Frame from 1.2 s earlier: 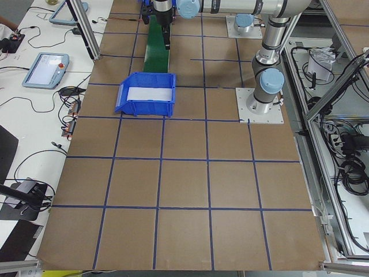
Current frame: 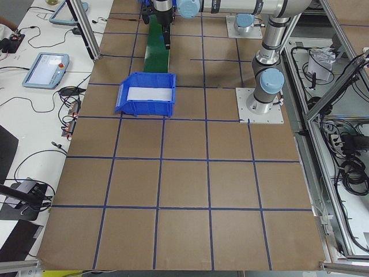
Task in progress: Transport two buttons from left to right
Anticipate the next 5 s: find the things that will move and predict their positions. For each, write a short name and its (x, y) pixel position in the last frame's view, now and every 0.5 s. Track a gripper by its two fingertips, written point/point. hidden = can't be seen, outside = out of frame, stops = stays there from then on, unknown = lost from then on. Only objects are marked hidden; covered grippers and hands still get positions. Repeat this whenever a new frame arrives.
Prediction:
robot's right gripper: (165, 10)/(153, 9) (164, 10)/(153, 10) (162, 10)/(155, 9) (157, 4)/(152, 3) outside outside outside outside outside outside outside

